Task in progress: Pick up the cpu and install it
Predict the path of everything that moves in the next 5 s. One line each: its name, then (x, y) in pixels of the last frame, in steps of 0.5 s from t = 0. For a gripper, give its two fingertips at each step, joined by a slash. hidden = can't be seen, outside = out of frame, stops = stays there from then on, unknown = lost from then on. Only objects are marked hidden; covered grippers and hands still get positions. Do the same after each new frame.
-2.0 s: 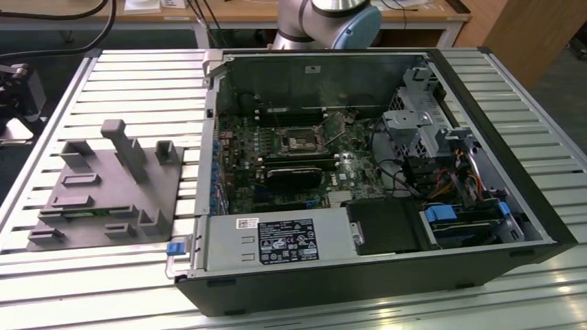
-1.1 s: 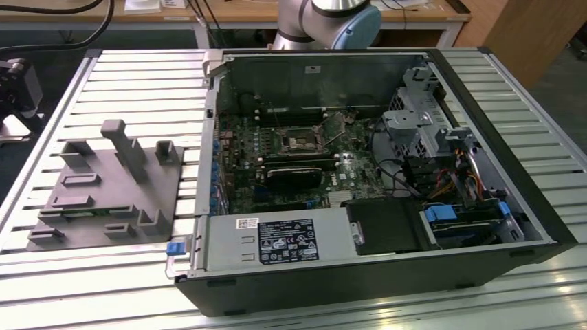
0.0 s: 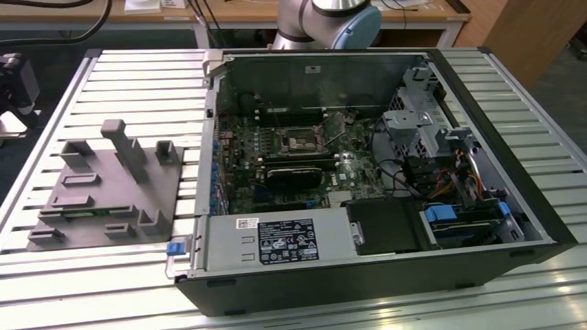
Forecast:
silver CPU chip: (5, 134) (3, 132) (1, 130) (0, 127) (0, 123) hidden hidden hidden hidden hidden hidden
gripper: (43, 163)/(10, 166) (42, 162)/(8, 164) (40, 160)/(6, 163) (38, 158)/(3, 161) (33, 154)/outside (29, 149)/outside (23, 144)/outside (16, 138)/outside (8, 131)/outside (7, 128)/outside (12, 128)/outside

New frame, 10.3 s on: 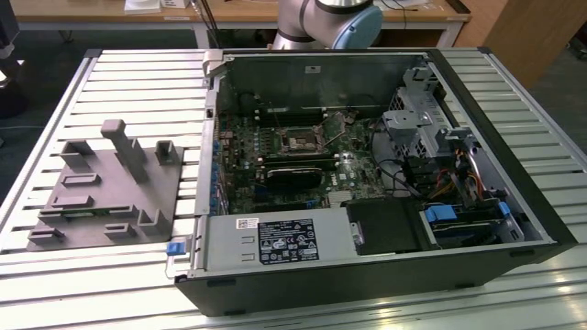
silver CPU chip: (0, 82) (0, 81) (0, 81) (0, 79) (0, 78) (0, 76) (0, 74) (0, 72) stops
gripper: (23, 121)/outside (22, 120)/outside (22, 119)/outside (21, 119)/outside (21, 118)/outside (20, 117)/outside (18, 115)/outside (16, 113)/outside stops

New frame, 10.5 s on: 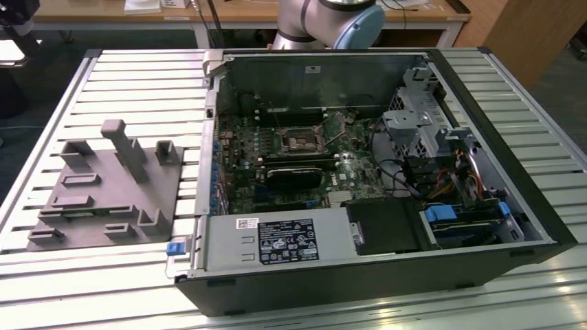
silver CPU chip: (3, 63) (7, 63) (11, 63) (15, 63) (18, 63) (21, 63) (24, 63) (26, 63) (30, 63) (33, 63) (36, 63)
gripper: (38, 102)/outside (42, 101)/(1, 104) (45, 101)/(4, 104) (48, 101)/(7, 103) (51, 100)/(11, 103) (55, 100)/(14, 103) (57, 100)/(17, 103) (61, 100)/(20, 102) (64, 99)/(23, 102) (67, 99)/(27, 102) (71, 99)/(30, 102)

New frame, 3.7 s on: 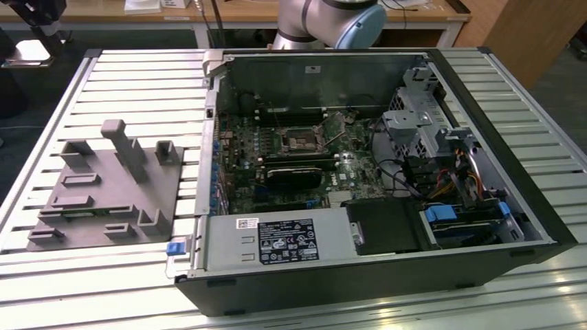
silver CPU chip: (28, 63) (31, 63) (34, 63) (38, 63) (42, 63) (45, 63) (49, 63) (53, 63) (57, 63) (61, 63) (65, 63)
gripper: (62, 100)/(21, 102) (65, 99)/(25, 102) (69, 99)/(28, 102) (72, 99)/(32, 102) (75, 99)/(35, 101) (79, 98)/(39, 101) (82, 98)/(42, 101) (85, 98)/(45, 100) (89, 97)/(49, 100) (92, 97)/(53, 100) (96, 97)/(56, 99)

